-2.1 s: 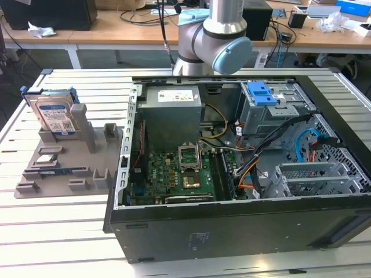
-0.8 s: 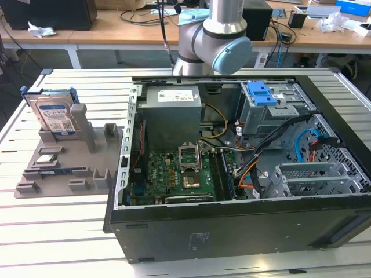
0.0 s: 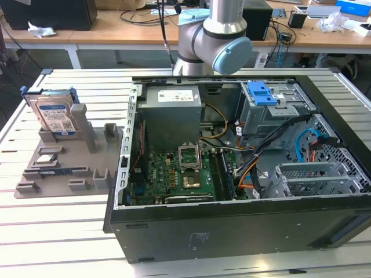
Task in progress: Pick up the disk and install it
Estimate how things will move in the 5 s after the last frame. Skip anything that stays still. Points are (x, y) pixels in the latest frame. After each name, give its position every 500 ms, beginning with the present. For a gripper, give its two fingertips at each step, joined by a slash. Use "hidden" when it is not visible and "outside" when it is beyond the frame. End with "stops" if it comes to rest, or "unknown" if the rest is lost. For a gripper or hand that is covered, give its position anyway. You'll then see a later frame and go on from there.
gripper: (6, 85)/(6, 85) (6, 85)/(6, 85) (6, 85)/(6, 85) (6, 85)/(6, 85) (8, 82)/(4, 88) (10, 77)/(1, 91) (11, 77)/(1, 91) (14, 75)/(4, 89) stops

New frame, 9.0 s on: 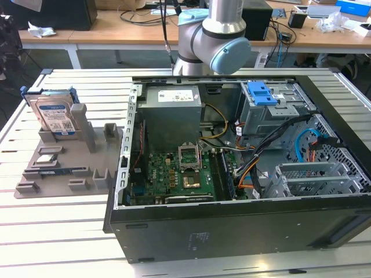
gripper: (19, 76)/(10, 89) (20, 76)/(10, 90) (20, 77)/(11, 90) (20, 77)/(11, 90) (21, 77)/(12, 91) (22, 78)/(12, 91) (22, 78)/(13, 91) (26, 78)/(16, 91) (28, 80)/(19, 93) (30, 83)/(22, 96) (32, 85)/(24, 98)

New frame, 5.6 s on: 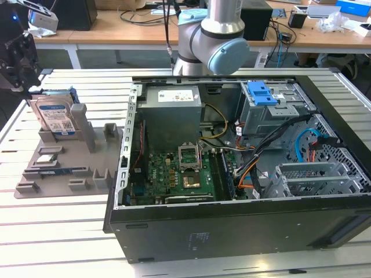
gripper: (35, 86)/(27, 99) (41, 88)/(33, 100) (42, 92)/(36, 104) (44, 96)/(38, 108) (46, 99)/(40, 111) (47, 101)/(41, 113) (47, 102)/(41, 113) (46, 104)/(43, 112) stops

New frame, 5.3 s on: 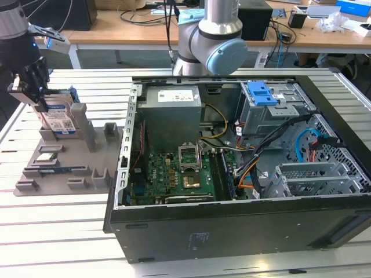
hard disk in blue caddy: (57, 114) (57, 113) (56, 112) (55, 109) (54, 107) (53, 104) (52, 101) (50, 96) (48, 91) (46, 87) (44, 82)
gripper: (46, 105)/(43, 112) (46, 104)/(43, 112) (46, 104)/(42, 111) (45, 101)/(41, 109) (43, 98)/(39, 106) (42, 96)/(38, 103) (40, 92)/(36, 99) (37, 87)/(33, 94) (33, 79)/(29, 86) (31, 74)/(26, 81) (29, 70)/(24, 78)

